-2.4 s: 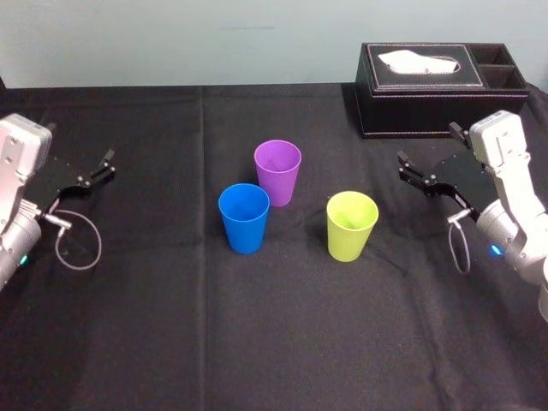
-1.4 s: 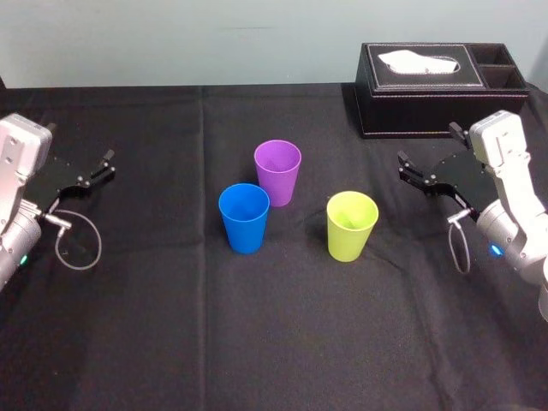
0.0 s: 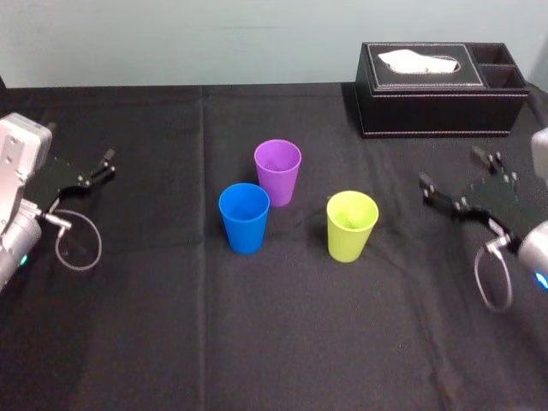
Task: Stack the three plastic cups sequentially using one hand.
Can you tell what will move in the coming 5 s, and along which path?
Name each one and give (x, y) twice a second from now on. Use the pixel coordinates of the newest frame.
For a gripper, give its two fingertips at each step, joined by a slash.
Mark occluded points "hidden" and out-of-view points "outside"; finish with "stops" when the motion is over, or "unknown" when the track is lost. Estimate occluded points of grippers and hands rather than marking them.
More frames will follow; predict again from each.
lime green plastic cup: (351, 225) (351, 225) (351, 225) (351, 225) (351, 225) (351, 225) (351, 225) (351, 225) (349, 225) (349, 224) (343, 210)
right gripper: (421, 176)/(474, 150) (414, 258)/(461, 226) (379, 275)/(425, 240) (357, 266)/(402, 234) (342, 253)/(387, 224) (330, 245)/(374, 219) (325, 239)/(368, 215) (321, 233)/(365, 209) (323, 232)/(361, 212) (325, 230)/(359, 213) (318, 216)/(353, 197)

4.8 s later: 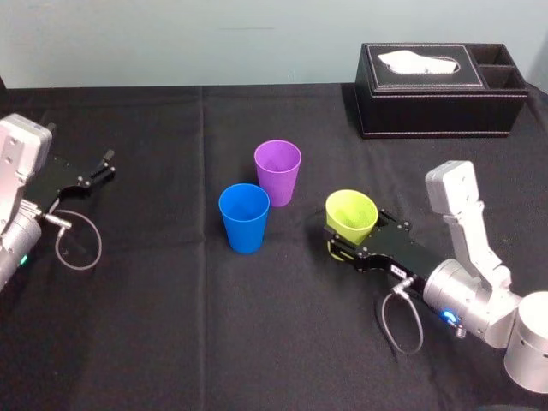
lime green plastic cup: (350, 223) (332, 189) (314, 154) (296, 119) (287, 116) (284, 119) (282, 124) (281, 131) (279, 138) (279, 148) (278, 157)
right gripper: (325, 229)/(360, 212) (308, 195)/(343, 176) (290, 160)/(326, 141) (272, 125)/(309, 105) (263, 122)/(298, 102) (260, 125)/(295, 106) (259, 129)/(293, 110) (258, 136)/(292, 116) (256, 144)/(289, 123) (255, 148)/(291, 123) (256, 145)/(295, 118)

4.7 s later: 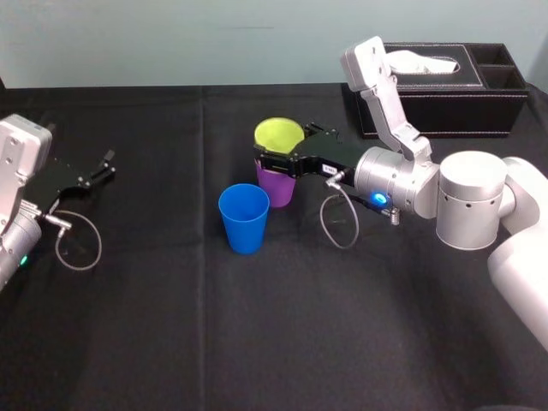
lime green plastic cup: (278, 152) (278, 160) (277, 165) stops
right gripper: (254, 150)/(291, 123) (258, 142)/(297, 115) (270, 148)/(311, 120) (285, 194)/(324, 160) (278, 248)/(314, 206) (260, 262)/(297, 217) (246, 258)/(282, 214) (235, 250)/(271, 207) (231, 247)/(267, 205) (228, 243)/(264, 203) (227, 239)/(264, 200)

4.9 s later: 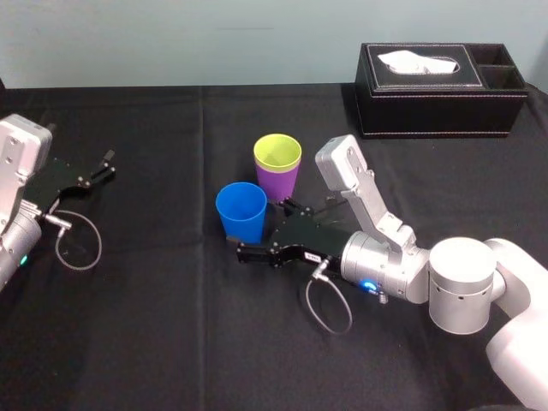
blue plastic cup: (242, 216) (243, 216) (244, 216) (244, 215) (244, 215) (253, 184) (265, 146) (277, 108) (277, 109) (275, 119) (276, 127)
right gripper: (227, 240)/(264, 200) (227, 236)/(264, 198) (227, 233)/(263, 196) (226, 230)/(258, 198) (228, 227)/(255, 200) (237, 197)/(265, 171) (248, 159)/(278, 134) (259, 122)/(290, 97) (260, 121)/(290, 98) (258, 130)/(287, 107) (260, 138)/(289, 114)

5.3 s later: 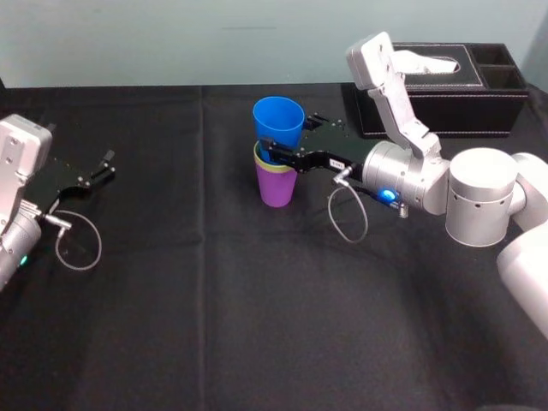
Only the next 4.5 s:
blue plastic cup: (277, 132) (277, 148) (277, 160) stops
right gripper: (261, 141)/(290, 118) (259, 142)/(295, 116) (260, 141)/(301, 111) (293, 124)/(341, 100) (326, 133)/(380, 116) (339, 153)/(394, 138) stops

